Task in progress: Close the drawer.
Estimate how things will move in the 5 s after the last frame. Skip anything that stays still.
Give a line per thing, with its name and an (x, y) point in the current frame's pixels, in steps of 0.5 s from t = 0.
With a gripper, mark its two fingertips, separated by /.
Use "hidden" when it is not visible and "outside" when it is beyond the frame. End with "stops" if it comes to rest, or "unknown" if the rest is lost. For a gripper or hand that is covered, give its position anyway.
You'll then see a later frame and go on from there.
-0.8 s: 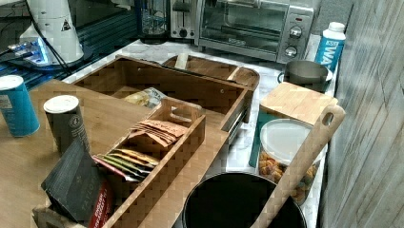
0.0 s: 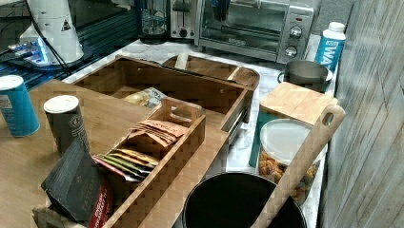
wooden drawer: (166, 98) (166, 98) (166, 98) (166, 98) (166, 98) (166, 98) (166, 98) (162, 101) (155, 107) (150, 111) hidden
yellow and silver snack bag: (145, 99) (145, 99) (145, 99) (145, 99) (145, 99) (145, 99) (145, 99) (141, 102) (134, 106) (128, 110) hidden
black robot gripper: outside outside (216, 23)/(219, 21) (223, 28)/(226, 26) (219, 34)/(223, 32) (212, 52)/(216, 50) (206, 71)/(210, 69) (196, 80)/(200, 78) (185, 83)/(189, 80) (174, 87)/(178, 84) (162, 96)/(166, 94)

